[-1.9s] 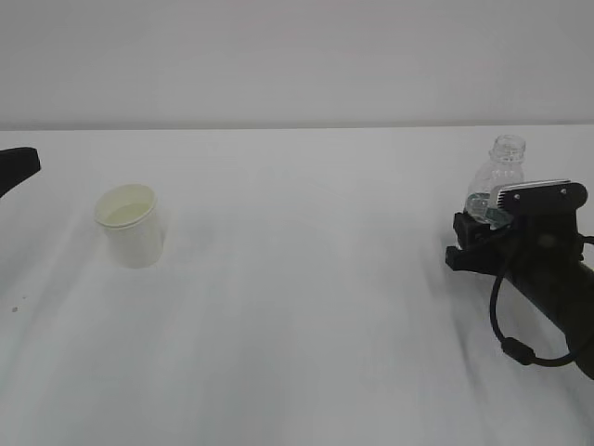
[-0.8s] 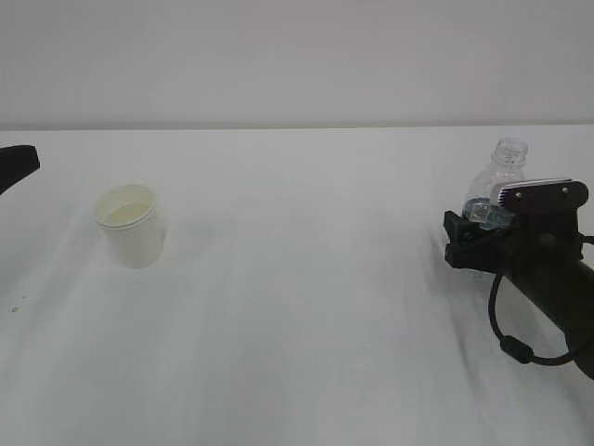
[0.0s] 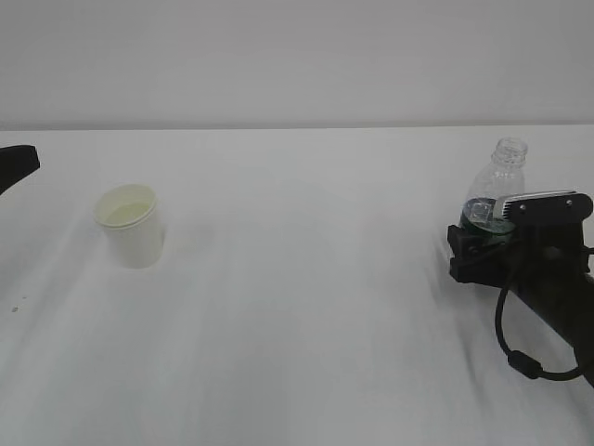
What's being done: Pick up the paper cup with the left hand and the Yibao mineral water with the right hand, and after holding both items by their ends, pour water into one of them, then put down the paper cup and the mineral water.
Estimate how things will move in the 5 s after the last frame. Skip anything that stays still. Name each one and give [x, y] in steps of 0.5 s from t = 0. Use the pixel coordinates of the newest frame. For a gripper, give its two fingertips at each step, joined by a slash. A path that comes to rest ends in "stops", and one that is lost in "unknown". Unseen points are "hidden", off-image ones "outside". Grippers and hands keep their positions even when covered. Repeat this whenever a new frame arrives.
robot's left gripper: outside/[28, 152] outside/[28, 152] outside/[30, 155] outside/[30, 155] outside/[26, 142] outside/[12, 119] outside/[4, 106] outside outside outside/[11, 38] outside
robot's right gripper: [454, 237]/[506, 229] [459, 237]/[512, 229] [465, 222]/[520, 214] [474, 232]/[529, 223] [486, 221]/[544, 213] [495, 214]/[554, 204] [500, 203]/[559, 193] [500, 203]/[559, 193] [515, 173]/[577, 160] [517, 134]/[579, 119] [512, 104]/[574, 89]

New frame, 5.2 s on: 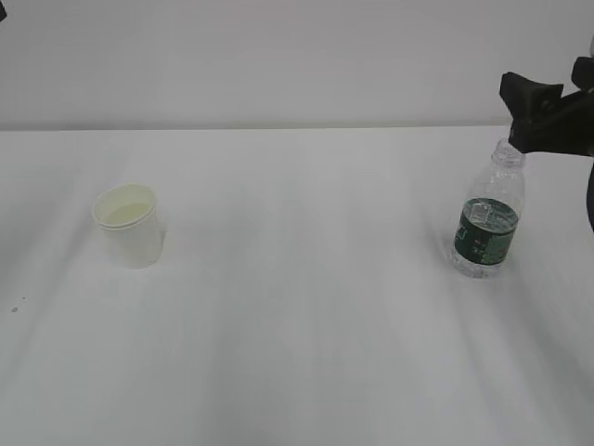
robot's right gripper: [510, 86]/[572, 70] [506, 64]/[568, 48] outside outside outside outside outside outside outside outside outside

